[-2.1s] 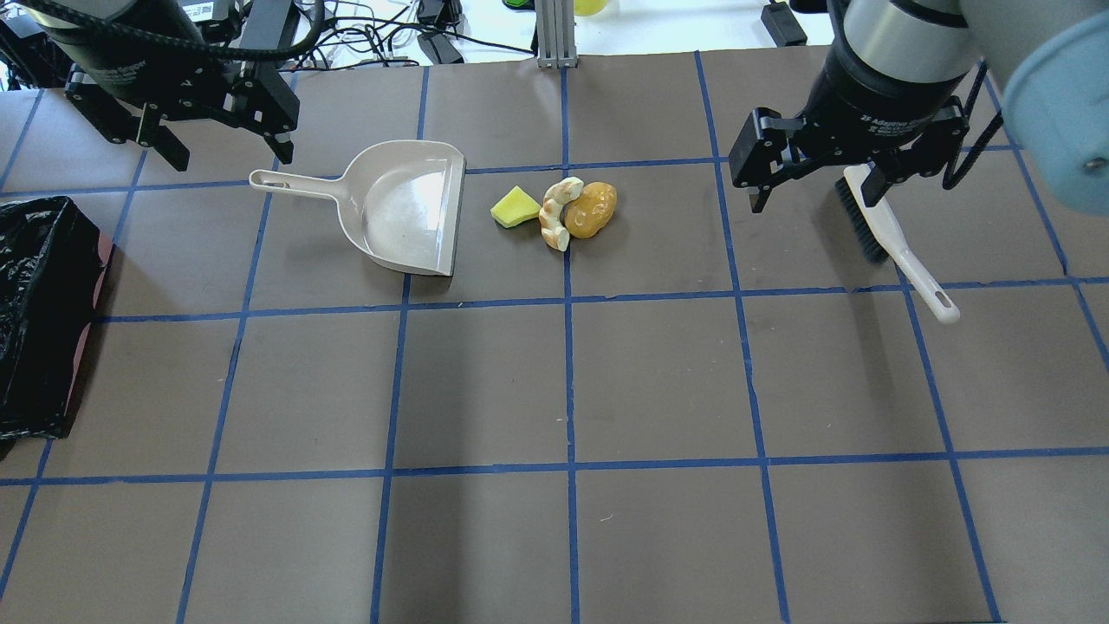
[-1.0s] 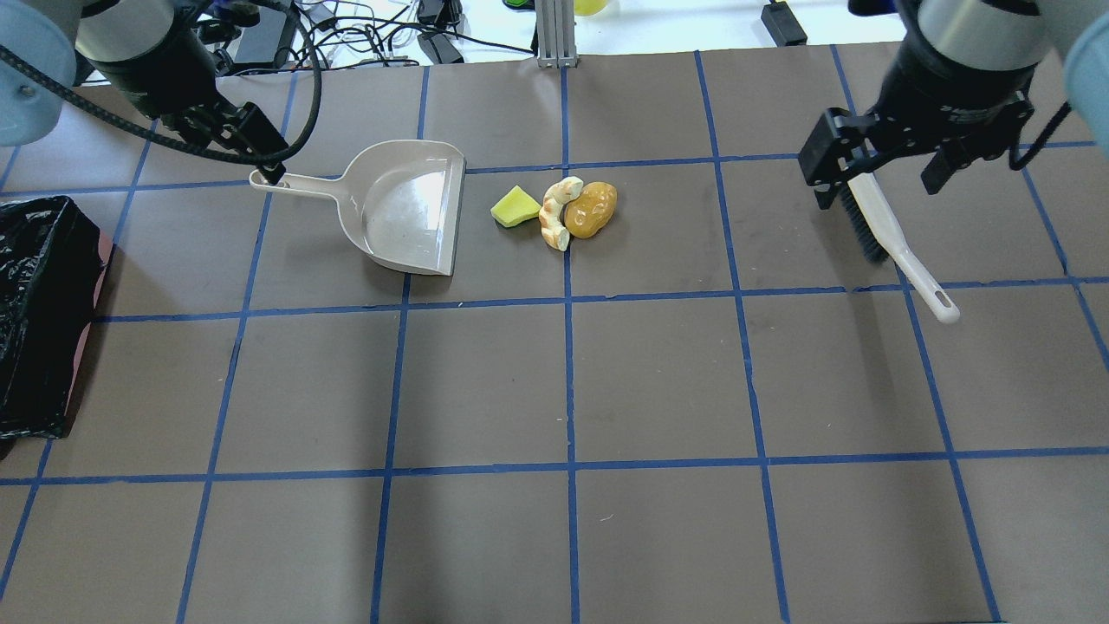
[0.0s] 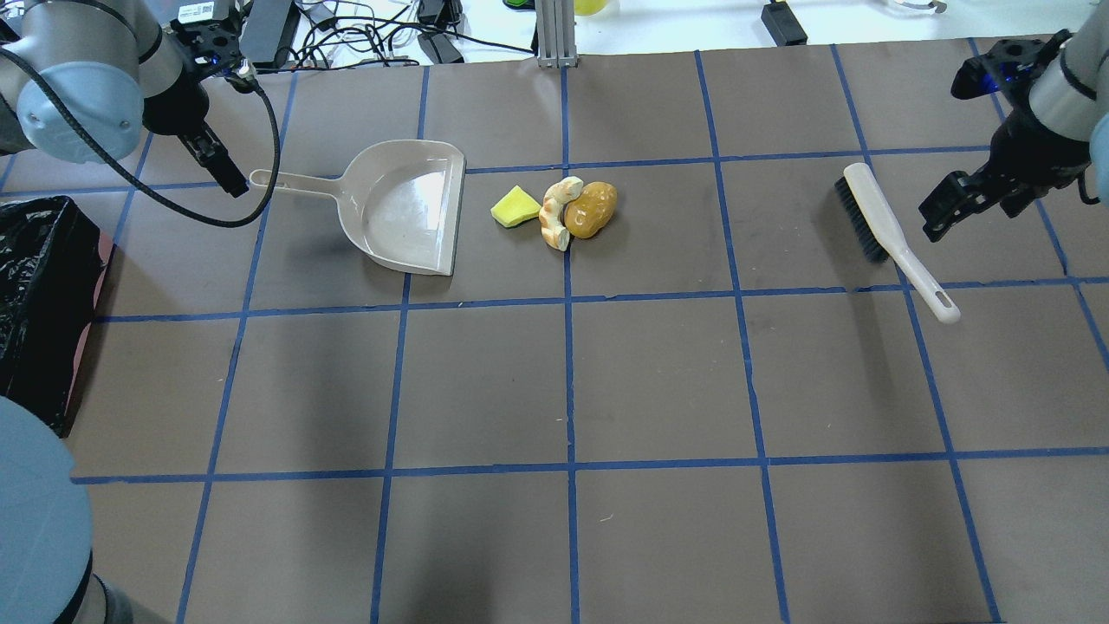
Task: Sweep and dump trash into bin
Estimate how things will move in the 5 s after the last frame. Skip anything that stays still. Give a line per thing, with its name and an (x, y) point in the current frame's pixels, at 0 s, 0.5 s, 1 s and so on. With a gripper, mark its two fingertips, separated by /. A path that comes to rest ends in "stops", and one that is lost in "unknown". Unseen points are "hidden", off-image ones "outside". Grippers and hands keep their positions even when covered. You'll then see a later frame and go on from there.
white brush with black bristles: (887, 234) (887, 234) (887, 234) (887, 234) (887, 234) (884, 223) (880, 210) (800, 201) (707, 213) (653, 234) (622, 239)
robot's left gripper: (207, 151)/(243, 194) (236, 149)/(252, 199) (285, 163)/(290, 212) (302, 171)/(303, 214) (306, 182)/(305, 210) (307, 188)/(306, 205) stops
robot's right gripper: (930, 235)/(1002, 214) (908, 255)/(969, 231) (911, 275)/(967, 252) (900, 298)/(954, 278) (898, 305)/(942, 289) (911, 303)/(926, 297) (903, 278)/(921, 275) (799, 264)/(818, 264) (695, 286)/(715, 289) (637, 314)/(657, 318) (608, 320)/(627, 324)

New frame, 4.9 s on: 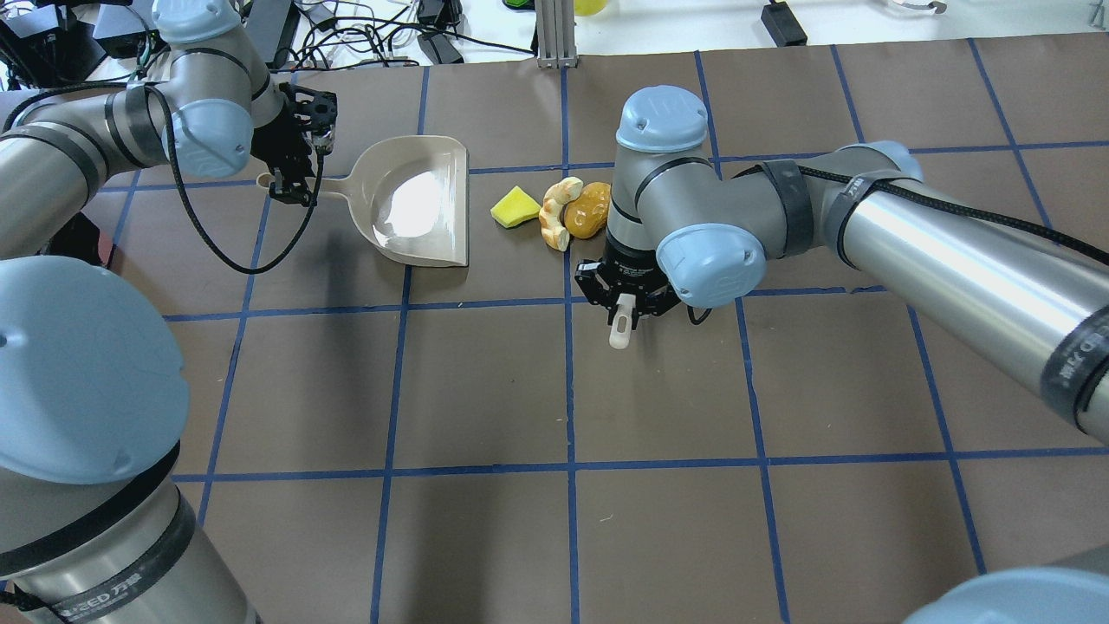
white brush with black bristles: (627, 241) (589, 230) (537, 219) (484, 208) (437, 212) (407, 213) (409, 206) (433, 205) (485, 184) (519, 164) (515, 143)
yellow-green sponge: (515, 208) (510, 208) (474, 213) (435, 218) hidden hidden hidden hidden (402, 229) stops
pale curved croissant: (556, 211) (550, 210) hidden hidden hidden hidden hidden hidden (445, 206) stops
orange-brown potato: (589, 210) hidden hidden hidden (484, 157) (478, 156) (476, 156) (473, 156) hidden (471, 158) (471, 158)
robot's right gripper: (612, 322)/(631, 326) (576, 309)/(595, 313) (528, 298)/(546, 303) (471, 286)/(488, 291) (414, 289)/(431, 295) (377, 286)/(395, 294) (373, 279)/(391, 287) (413, 281)/(431, 287) (482, 265)/(500, 267) (517, 245)/(535, 245) (515, 220)/(532, 221)

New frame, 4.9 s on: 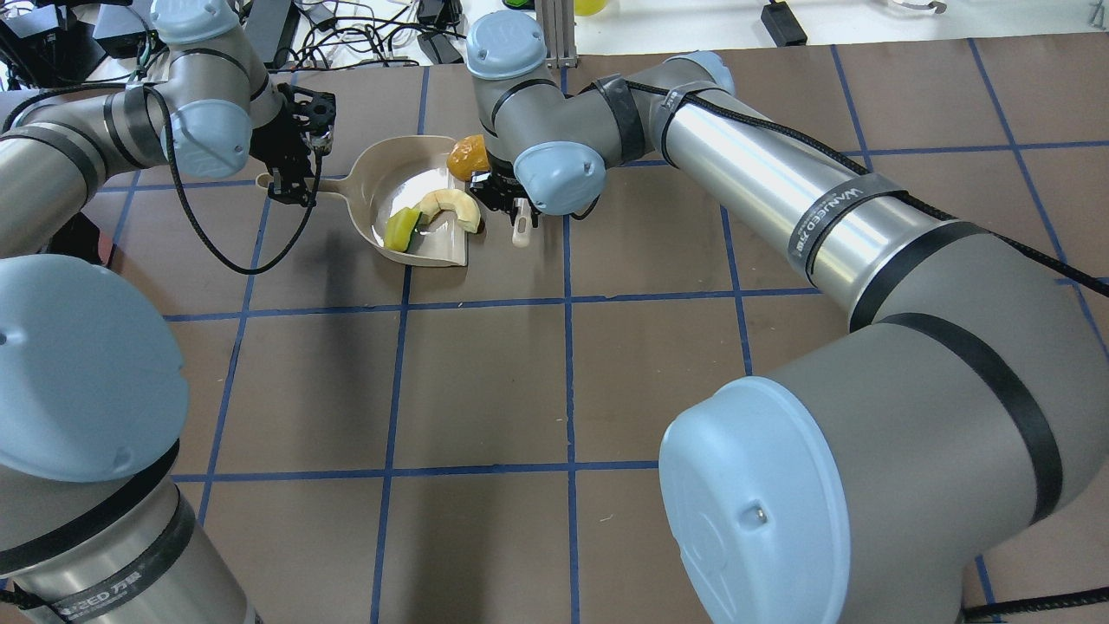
beige dustpan: (393, 198) (393, 198) (393, 198) (393, 198) (393, 198) (379, 194) (363, 191) (314, 185) (162, 183) (9, 180) hidden
white brush with black bristles: (516, 144) (508, 139) (485, 153) (461, 183) (433, 206) (492, 177) (562, 141) (669, 124) (778, 153) (887, 183) (894, 196)
yellow-green sponge: (402, 229) (402, 229) (402, 229) (397, 229) hidden hidden hidden (333, 211) hidden hidden hidden
pale curved croissant: (447, 206) (447, 206) (443, 208) hidden hidden hidden hidden (341, 212) (186, 212) (30, 213) hidden
orange-brown potato: (471, 158) (471, 158) (454, 163) hidden hidden hidden hidden (333, 159) (176, 153) (19, 148) hidden
robot's left gripper: (313, 191)/(311, 208) (313, 191)/(311, 208) (314, 192)/(312, 209) (314, 192)/(313, 209) (314, 191)/(312, 209) (314, 191)/(312, 208) (298, 192)/(297, 209) (247, 186)/(247, 204) (114, 178)/(112, 196) outside outside
robot's right gripper: (516, 223)/(534, 224) (510, 214)/(527, 215) (485, 223)/(501, 225) (449, 254)/(466, 257) (410, 274)/(427, 277) (421, 254)/(439, 257) (505, 217)/(524, 219) (672, 214)/(693, 214) (832, 232)/(852, 231) (901, 256)/(920, 254) (907, 271)/(926, 271)

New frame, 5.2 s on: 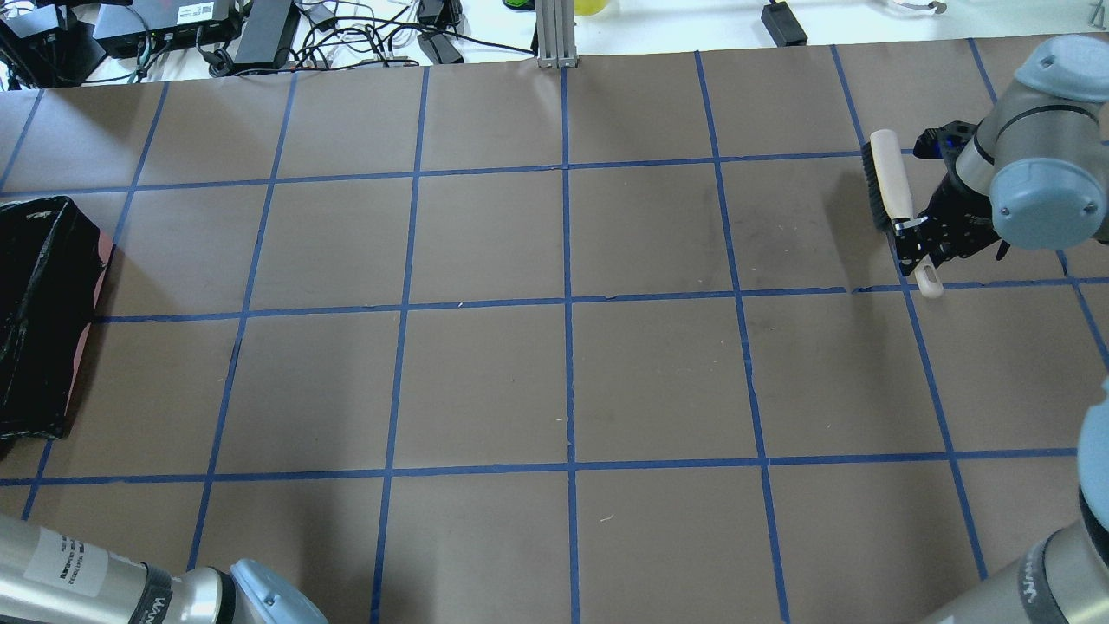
beige dustpan: hidden hidden hidden hidden (12, 180) (87, 140) (185, 158) (282, 177) (375, 195) (384, 207) (386, 210)
robot's left gripper: outside outside outside outside outside outside (193, 128)/(186, 147) (265, 169)/(259, 186) (299, 176)/(293, 193) (308, 188)/(303, 205) (295, 151)/(285, 185)
robot's right gripper: (903, 272)/(922, 272) (891, 276)/(910, 275) (890, 279)/(908, 279) (880, 276)/(921, 275) (889, 252)/(957, 251) (946, 199)/(1031, 198) (859, 169)/(948, 162) (782, 184)/(871, 171) stops

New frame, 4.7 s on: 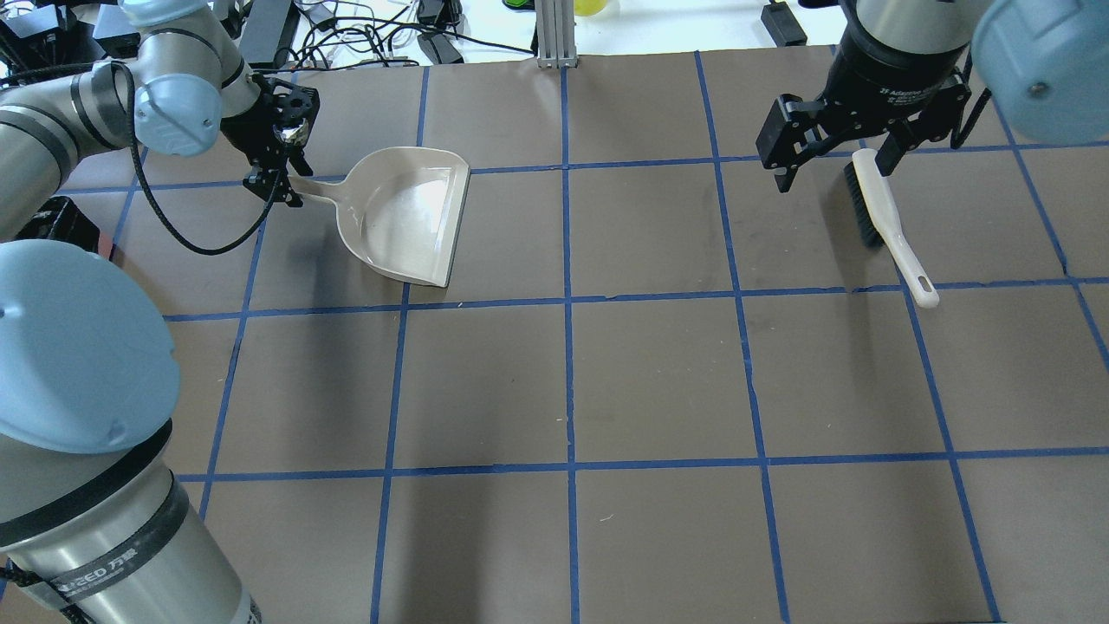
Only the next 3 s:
robot's left gripper: (307, 184)/(300, 204) (288, 131)/(279, 166) (293, 82)/(301, 120) (279, 106)/(318, 139) (257, 143)/(322, 158) (254, 181)/(326, 192) (245, 182)/(329, 191)
robot's right gripper: (782, 185)/(875, 171) (784, 191)/(877, 177) (780, 196)/(873, 184) (770, 200)/(863, 190) stops

